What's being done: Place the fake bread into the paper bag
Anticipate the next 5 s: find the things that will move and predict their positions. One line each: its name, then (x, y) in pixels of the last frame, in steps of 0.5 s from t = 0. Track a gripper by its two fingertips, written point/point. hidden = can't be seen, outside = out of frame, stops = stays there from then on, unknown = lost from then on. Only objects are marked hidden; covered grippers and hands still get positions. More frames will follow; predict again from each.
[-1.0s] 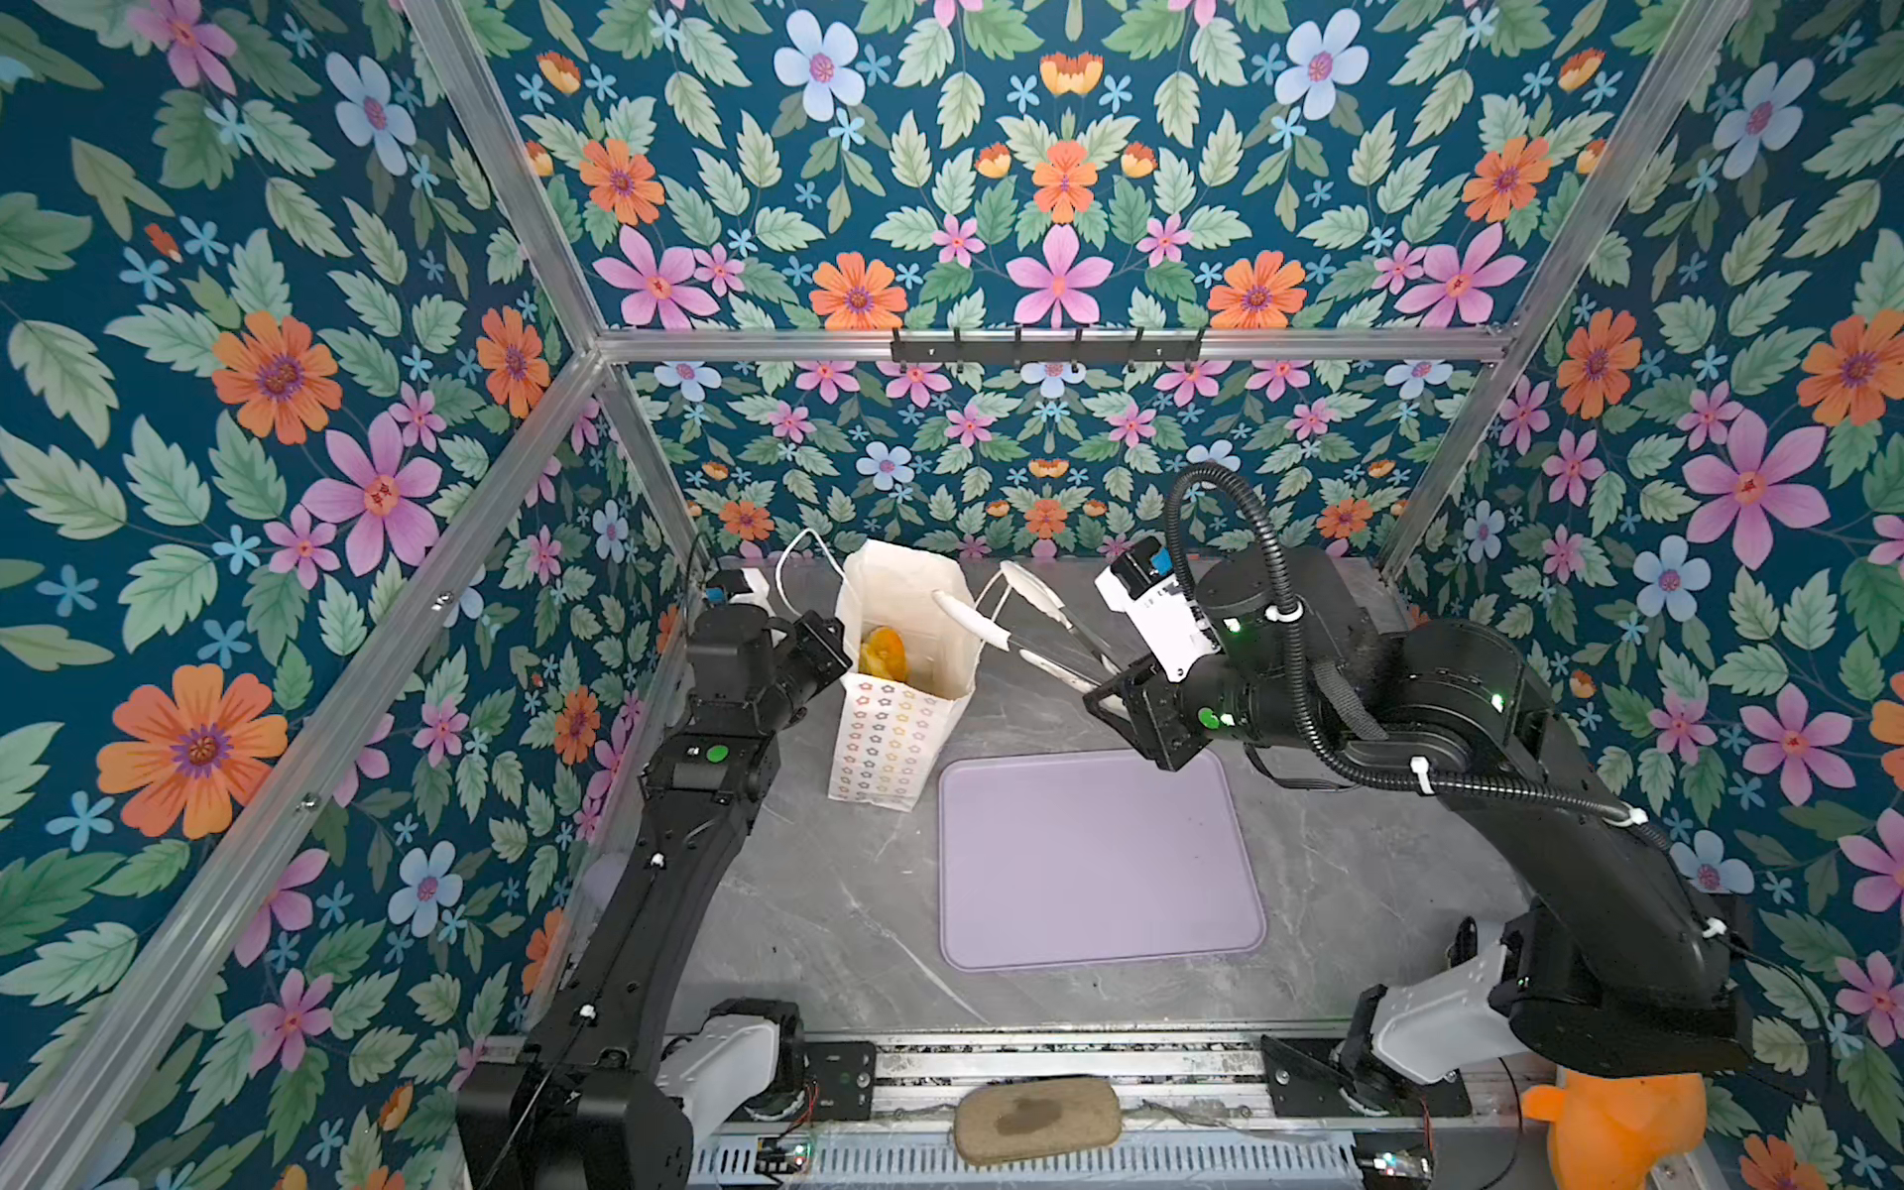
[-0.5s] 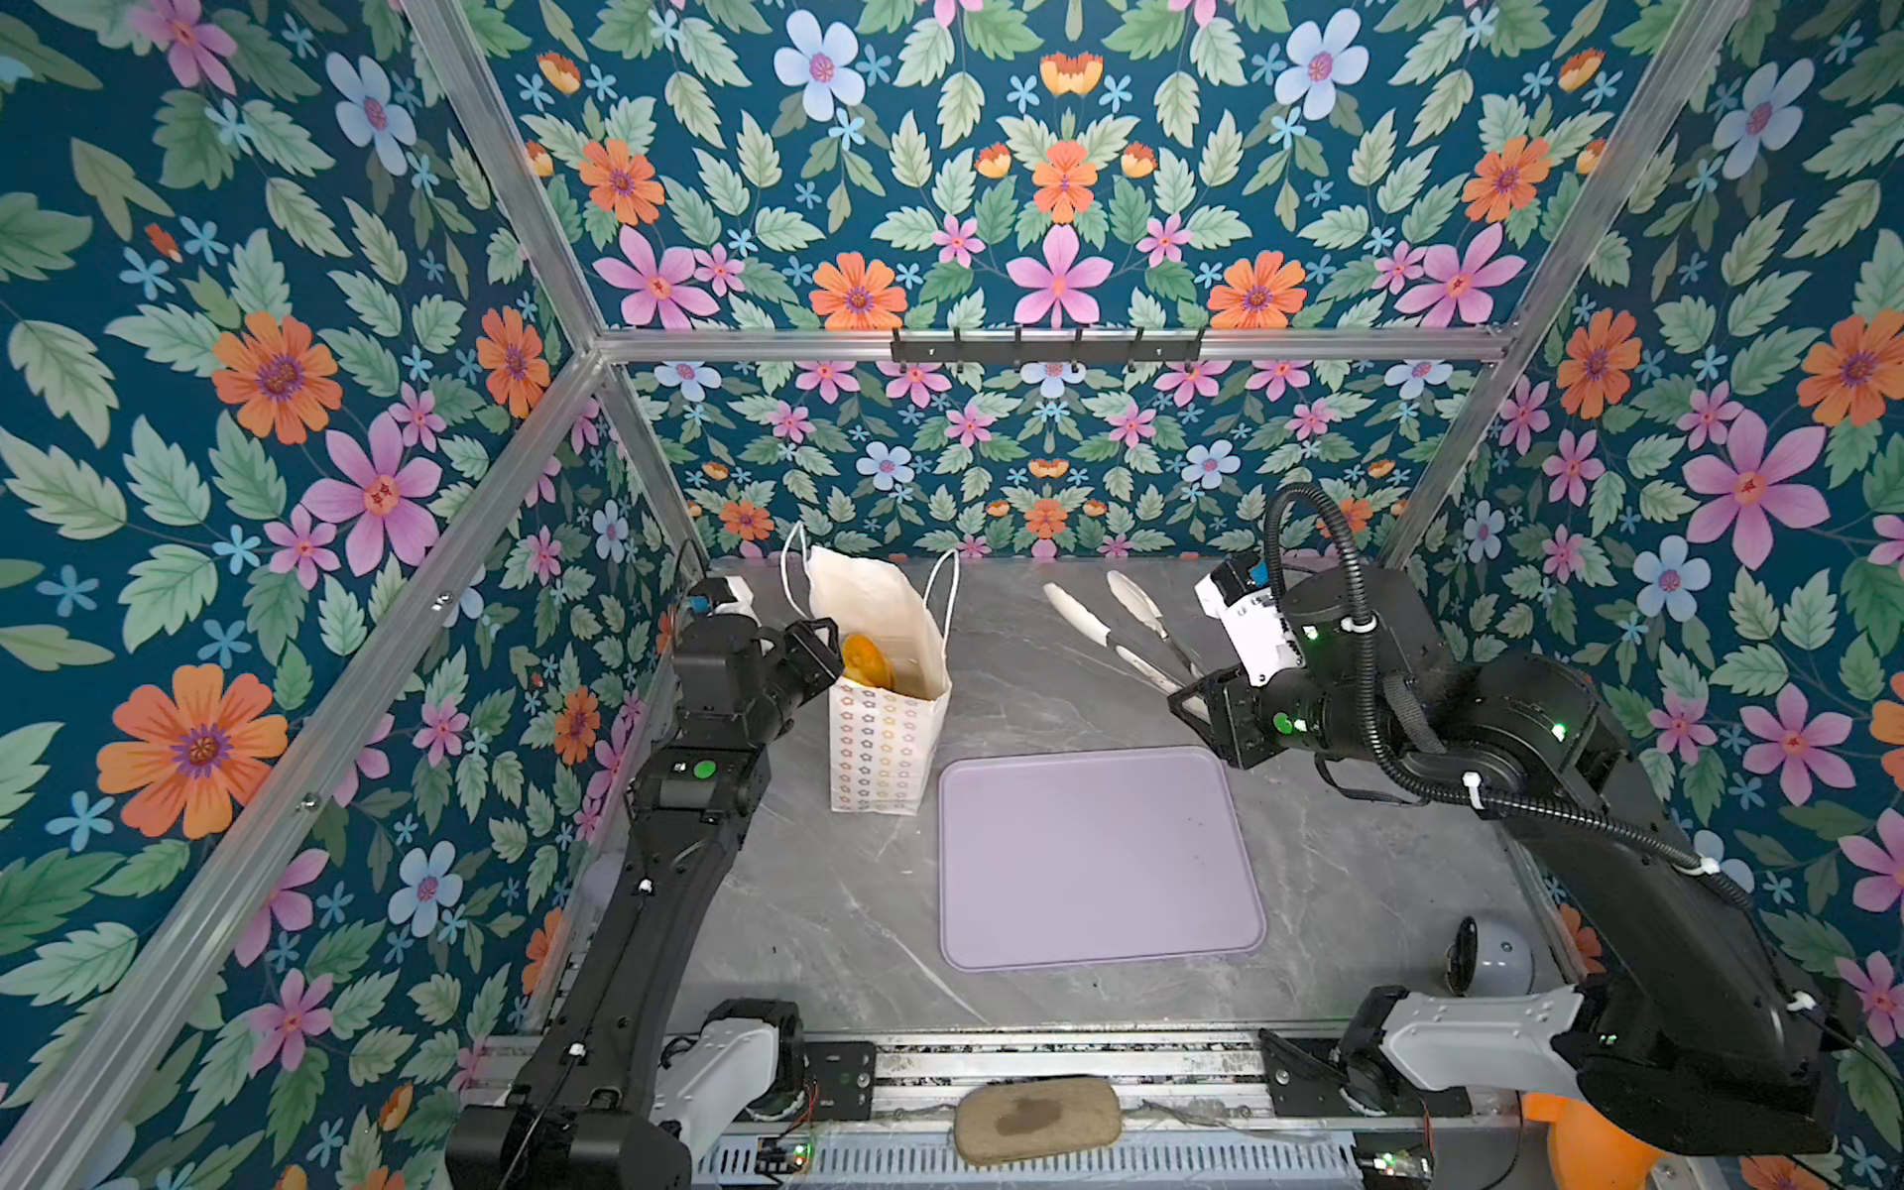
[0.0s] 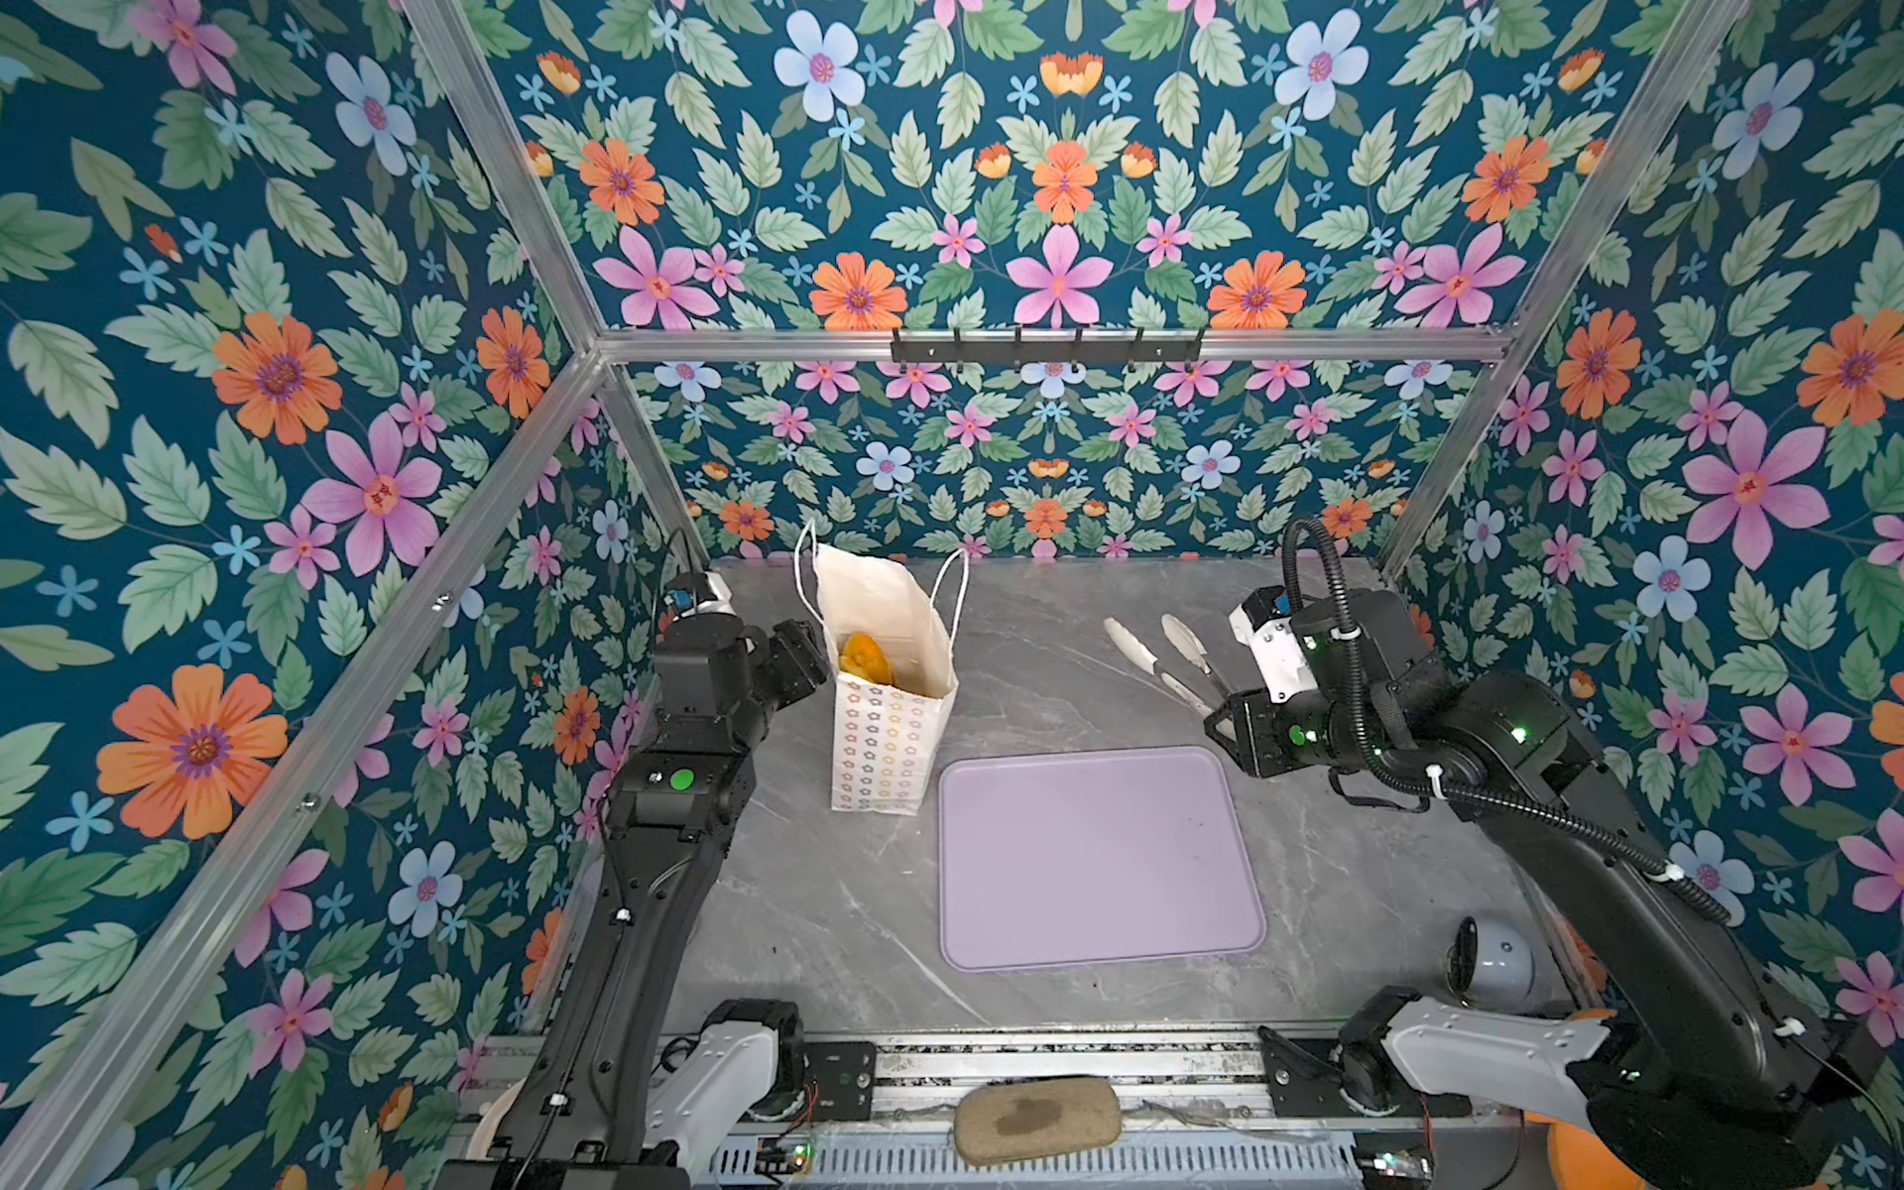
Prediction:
metal tongs with white tips: (1184, 675) (1208, 684) (1238, 700) stops
robot's left gripper: (754, 651)/(806, 626) (762, 637)/(815, 621) (714, 645)/(783, 626) (697, 681)/(764, 656) (704, 680)/(771, 656) (705, 680)/(772, 656) (696, 705)/(762, 678) (687, 752)/(748, 716) (695, 735)/(758, 707) (727, 691)/(791, 678) (743, 687)/(808, 680)
robot's right gripper: (1208, 727)/(1237, 720) (1227, 732)/(1256, 729) (1253, 734)/(1280, 737) (1237, 734)/(1263, 738) (1240, 738)/(1268, 740) (1234, 742)/(1276, 745) (1264, 714)/(1328, 730) (1297, 736)/(1369, 760) (1305, 744)/(1376, 767) (1292, 724)/(1362, 742) (1290, 724)/(1360, 741)

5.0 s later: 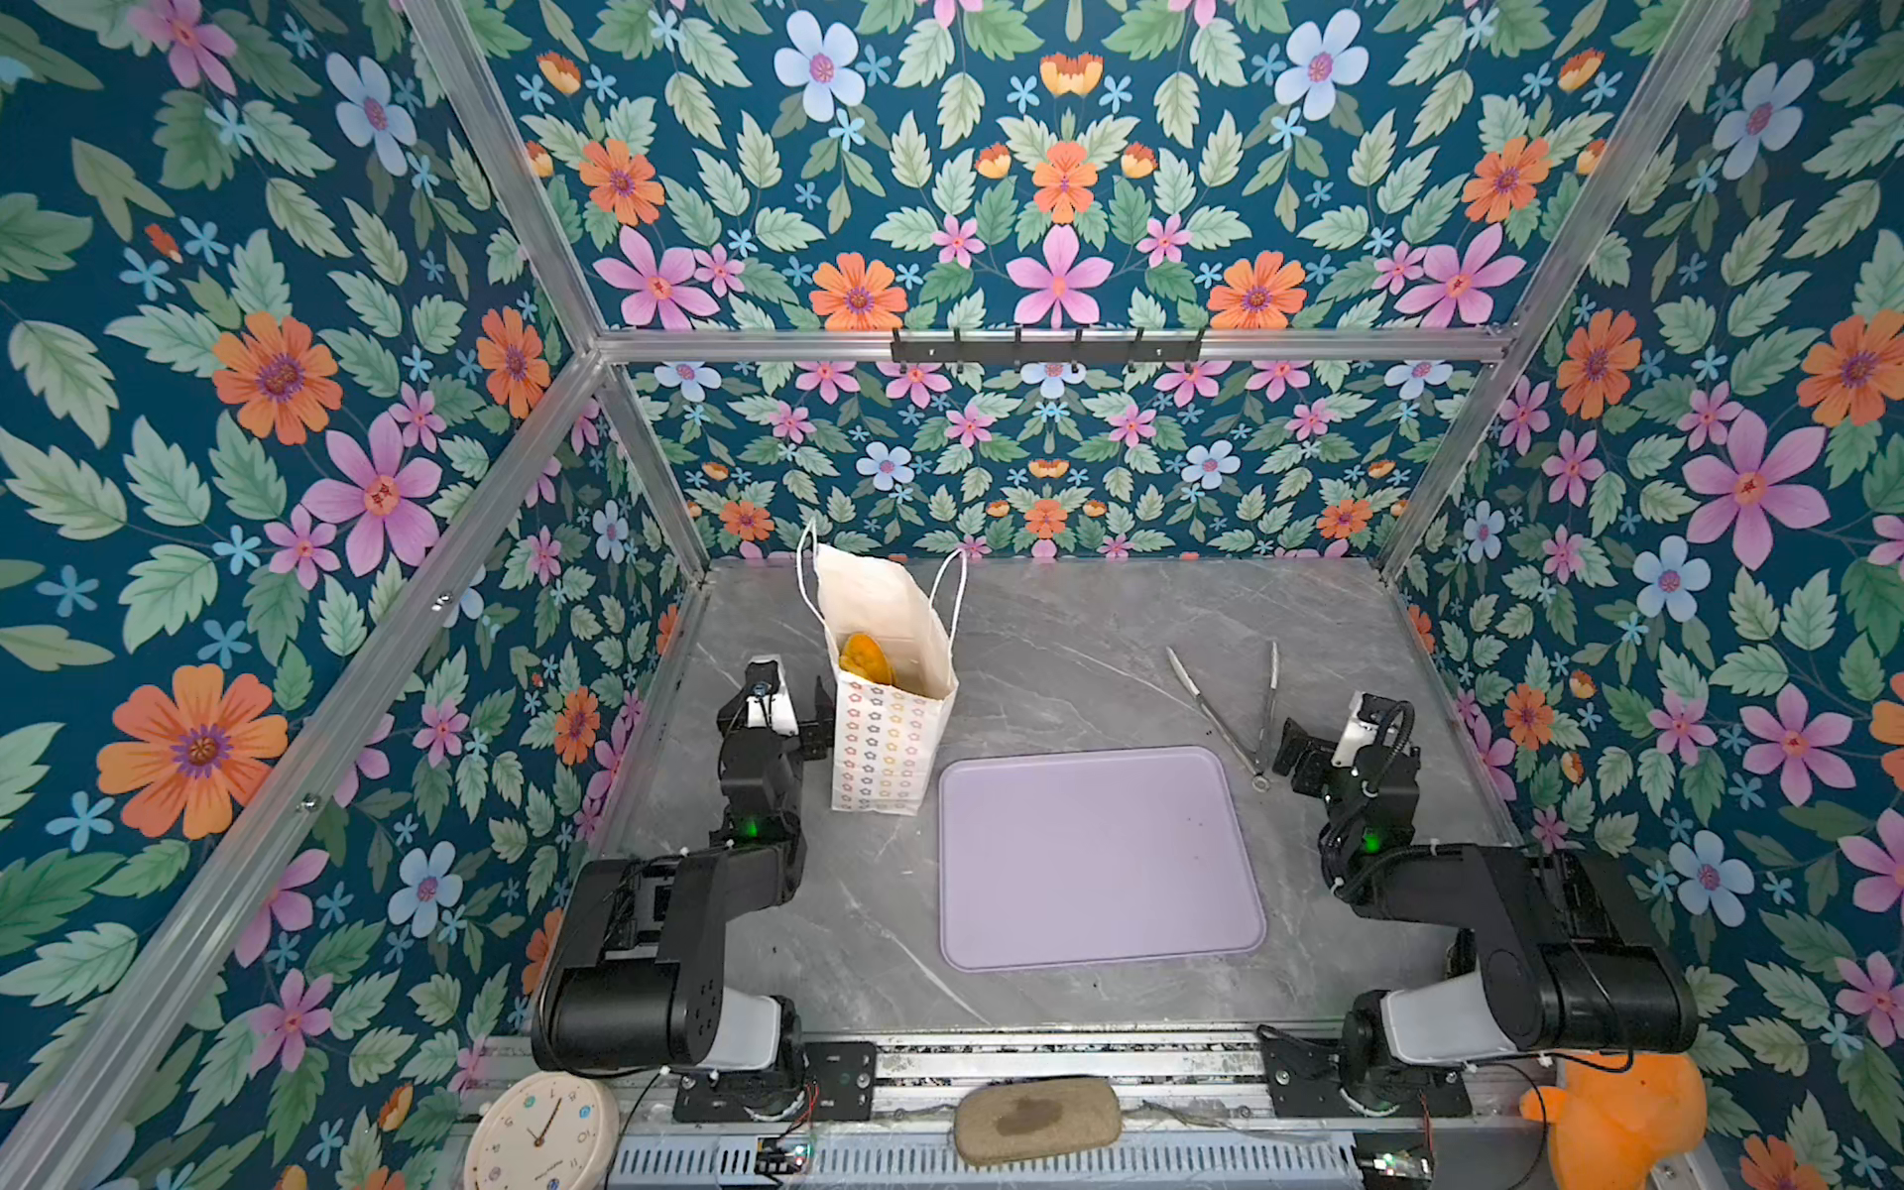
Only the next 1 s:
robot's left gripper: (743, 687)/(807, 680) (750, 710)/(815, 705) (745, 744)/(810, 734)

